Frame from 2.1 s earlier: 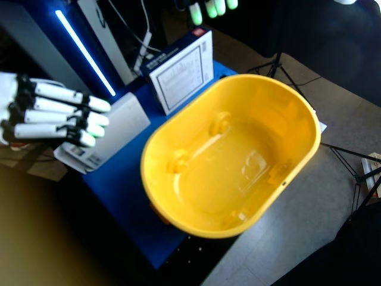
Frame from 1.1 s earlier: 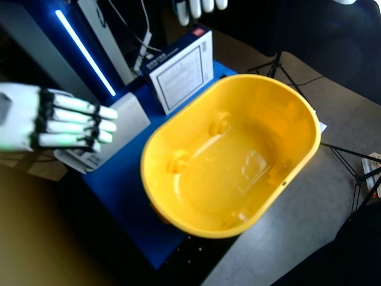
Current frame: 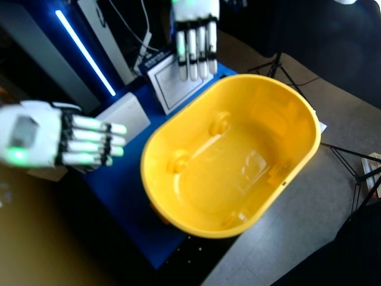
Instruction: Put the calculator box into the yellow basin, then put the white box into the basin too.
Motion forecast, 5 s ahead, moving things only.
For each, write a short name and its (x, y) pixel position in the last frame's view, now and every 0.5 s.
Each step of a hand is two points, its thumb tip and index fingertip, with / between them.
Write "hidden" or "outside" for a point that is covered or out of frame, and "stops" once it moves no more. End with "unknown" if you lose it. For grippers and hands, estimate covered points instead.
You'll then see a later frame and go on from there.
blue and white calculator box: (178, 70) (177, 70) (179, 69) (178, 61) (170, 46) (172, 42) (187, 47) (195, 44) (201, 38) (220, 27) (248, 14)
white box: (105, 132) (105, 132) (105, 127) (101, 121) (98, 122) (100, 125) (109, 129) (107, 130) (101, 131) (101, 132) (103, 134)
left robot hand: (90, 123)/(126, 130) (97, 127)/(133, 140) (97, 125)/(129, 137) (92, 121)/(120, 132) (87, 123)/(116, 134) (91, 126)/(119, 137) (101, 130)/(128, 141) (97, 132)/(124, 143) (91, 133)/(118, 144) stops
right robot hand: (177, 43)/(184, 81) (182, 50)/(190, 88) (187, 52)/(192, 83) (189, 46)/(192, 69) (182, 32)/(187, 53) (181, 27)/(187, 45) (192, 30)/(201, 49) (199, 27)/(209, 45) (206, 22)/(216, 40) (223, 13)/(234, 25) (246, 0)/(258, 3)

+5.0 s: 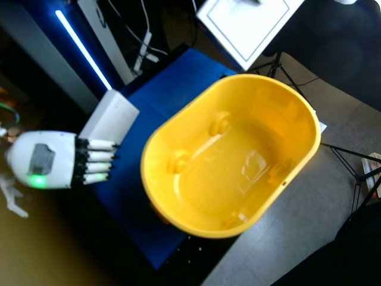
blue and white calculator box: (248, 14) (267, 3) (266, 0) (257, 40) (248, 79) (235, 110) (220, 114) (255, 142) (252, 166) stops
white box: (103, 134) (104, 130) (109, 131) (109, 126) (109, 120) (110, 116) (109, 115) (107, 113) (101, 100) (101, 82) (97, 79)
left robot hand: (91, 135)/(118, 147) (93, 132)/(121, 144) (99, 132)/(125, 143) (99, 126)/(126, 135) (98, 119)/(126, 127) (98, 114)/(127, 121) (98, 114)/(126, 121) (95, 110)/(124, 117) (85, 93)/(115, 97) (82, 69)/(111, 64) (76, 66)/(107, 59)
right robot hand: (246, 0)/(258, 3) outside outside outside outside (237, 88)/(266, 119) (224, 93)/(269, 125) (232, 91)/(283, 102) (260, 65)/(329, 53) (283, 48)/(374, 26) (300, 45)/(380, 15)

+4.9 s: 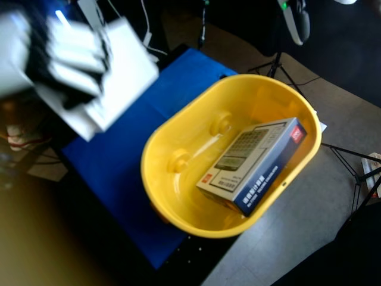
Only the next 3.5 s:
white box: (96, 76) (101, 89) (112, 102) (152, 106) (184, 105) (195, 129) (206, 153) (213, 168)
left robot hand: (76, 63)/(107, 56) (73, 76)/(104, 72) (80, 87)/(112, 86) (129, 89)/(166, 82) (177, 69)/(221, 58) (201, 55)/(246, 46) (226, 41)/(271, 34) (241, 33)/(286, 27)
right robot hand: (301, 45)/(380, 12) (296, 48)/(380, 26) (290, 51)/(380, 35) (285, 48)/(379, 32) (284, 45)/(380, 26) (284, 45)/(380, 23) (284, 44)/(380, 20) (284, 44)/(380, 18)

